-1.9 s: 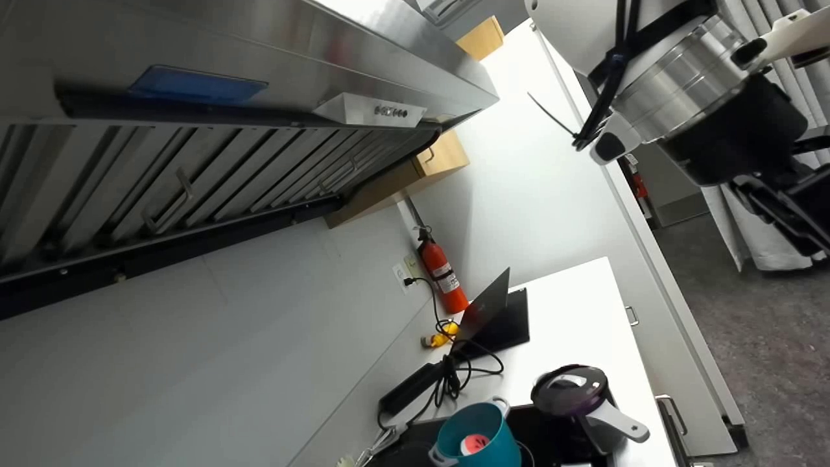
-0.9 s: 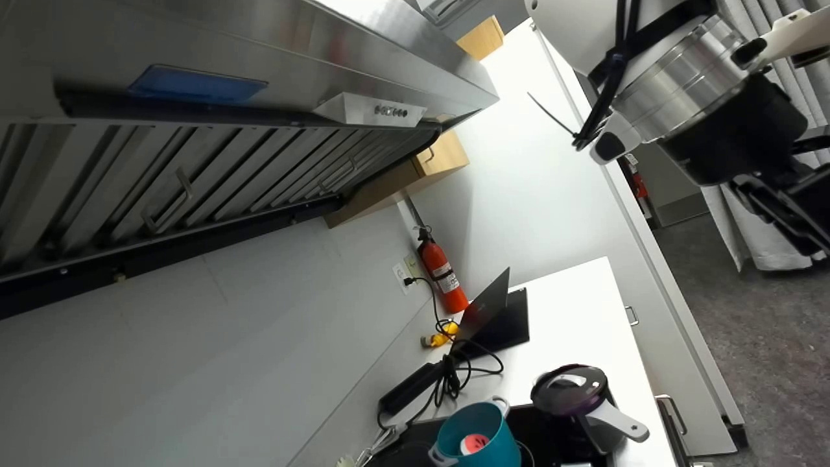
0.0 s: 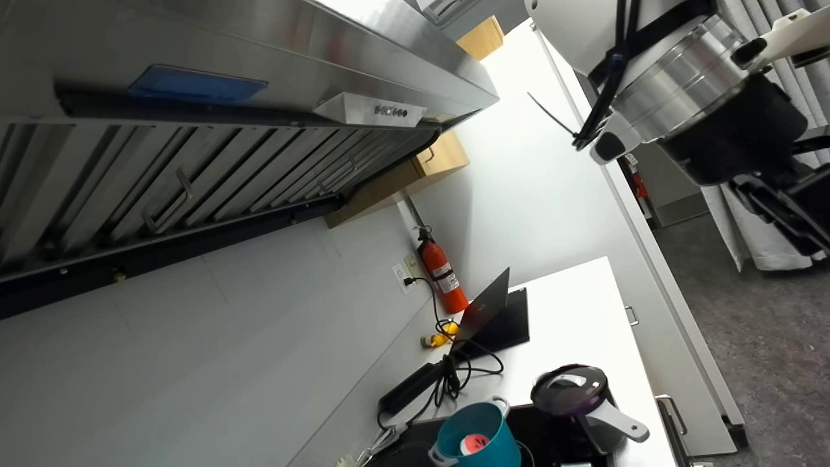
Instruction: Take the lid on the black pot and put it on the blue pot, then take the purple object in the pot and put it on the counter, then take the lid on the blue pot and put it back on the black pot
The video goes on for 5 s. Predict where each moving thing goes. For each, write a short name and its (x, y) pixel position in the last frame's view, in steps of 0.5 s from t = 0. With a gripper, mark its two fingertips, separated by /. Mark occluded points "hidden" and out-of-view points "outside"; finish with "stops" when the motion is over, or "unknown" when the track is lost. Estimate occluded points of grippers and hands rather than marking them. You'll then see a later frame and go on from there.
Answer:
gripper: (817, 246)/outside (817, 247)/outside (770, 271)/(818, 318) (716, 297)/(731, 344) (666, 297)/(659, 337) (648, 297)/(637, 336) (650, 299)/(639, 338) (632, 301)/(619, 339) (609, 311)/(592, 347) (605, 329)/(588, 366) (589, 331)/(572, 367)

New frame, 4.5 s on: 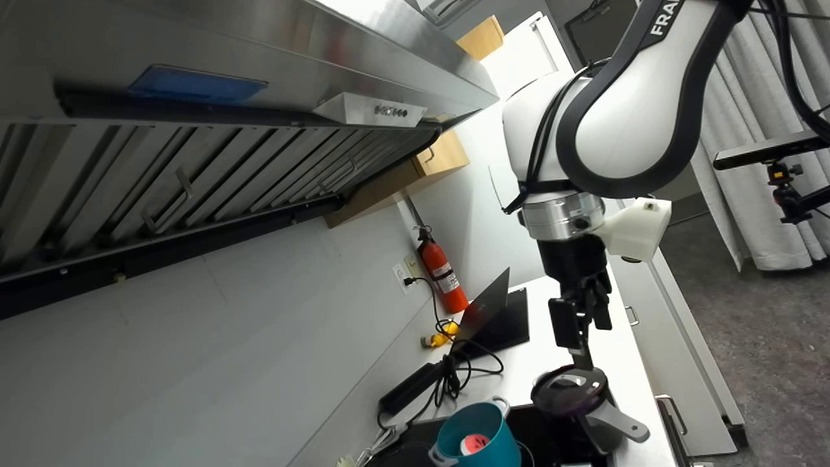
glass pot lid: (571, 390) (571, 390) (571, 390) (571, 390) (571, 390) (569, 388) (563, 384) (538, 372) (506, 361) (479, 366) (463, 385)
gripper: (605, 329)/(587, 366) (588, 332)/(571, 368) (580, 343)/(562, 380) (573, 345)/(553, 381) (574, 354)/(555, 390) (568, 370)/(558, 387) (559, 374)/(555, 380) (534, 361)/(530, 367) (500, 347)/(497, 353) (475, 356)/(472, 362) (459, 375)/(455, 381)

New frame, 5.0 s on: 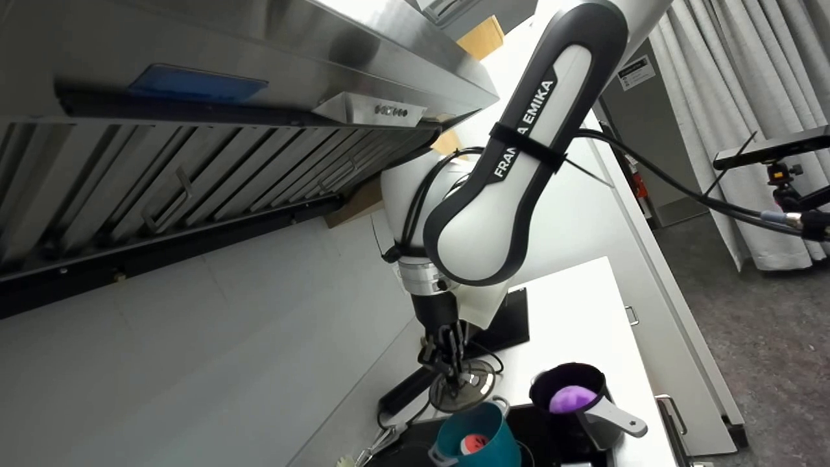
glass pot lid: (463, 385) (459, 400) (464, 408) (466, 415) (467, 420) stops
gripper: (459, 375)/(455, 381) (456, 390)/(453, 396) (461, 400)/(458, 407) (464, 404)/(461, 411) (461, 408)/(458, 415) (464, 403)/(454, 426) (469, 387)/(449, 431) (468, 381)/(448, 423) (487, 372)/(468, 414) (513, 358)/(493, 398) (540, 344)/(519, 385)

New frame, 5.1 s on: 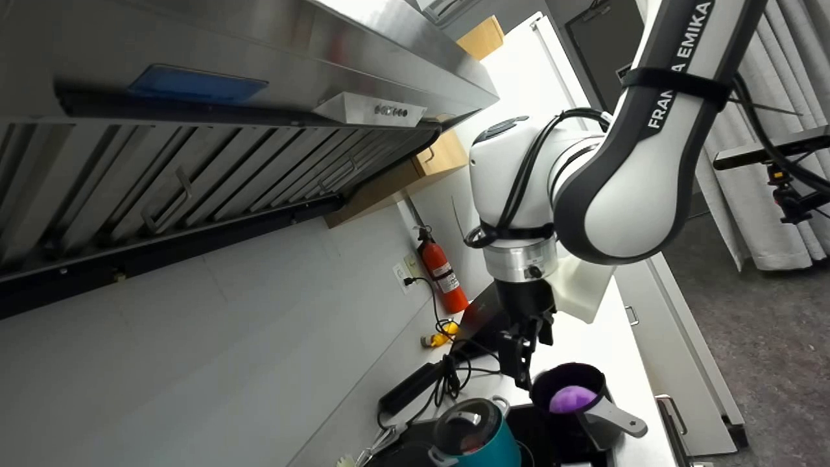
purple plush toy: (573, 402) (573, 402) (573, 402) (573, 402) (572, 403) (570, 402) (564, 398) (557, 394) (542, 377) (514, 359) (494, 379)
gripper: (546, 345)/(525, 386) (561, 354)/(544, 388) (564, 365)/(554, 382) (576, 381)/(564, 403) (571, 382)/(558, 402) (573, 384)/(560, 405) (567, 396)/(562, 403) (557, 392)/(557, 393) (531, 357)/(531, 358) (503, 338)/(503, 338) (477, 356)/(476, 357)

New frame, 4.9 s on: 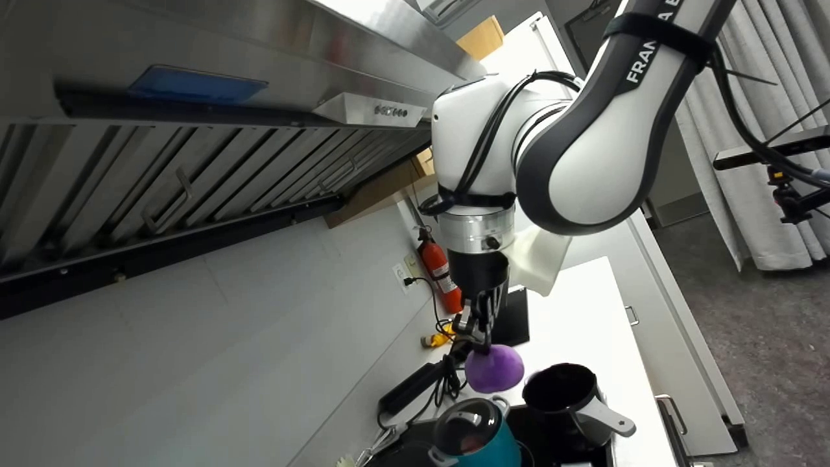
purple plush toy: (494, 368) (492, 406) (488, 433) (500, 453) (524, 465) stops
gripper: (482, 350)/(482, 351) (475, 383)/(475, 384) (471, 416)/(470, 417) (470, 422)/(467, 441) (475, 394)/(464, 445) (475, 371)/(460, 422) (476, 369)/(460, 417) (475, 373)/(459, 420) (469, 379)/(451, 424) (470, 387)/(450, 429) (465, 400)/(449, 431)

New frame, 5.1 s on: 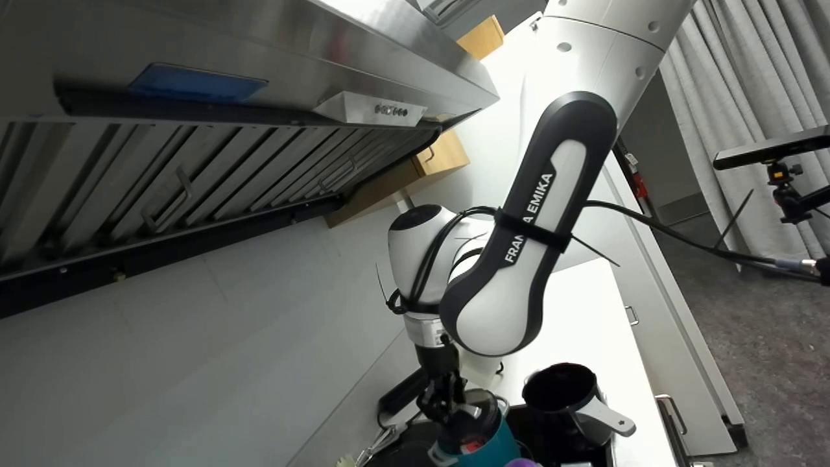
glass pot lid: (467, 419) (464, 418) (467, 409) (483, 393) (511, 381) (537, 373) (549, 376) (553, 385) (551, 388) stops
gripper: (461, 403)/(449, 427) (455, 407)/(452, 414) (460, 398)/(456, 404) (474, 380)/(470, 387) (503, 372)/(498, 378) (531, 359)/(526, 365) (540, 366)/(536, 372) (545, 373)/(540, 379) (552, 363)/(532, 390) (555, 351)/(527, 389) (564, 342)/(535, 380)

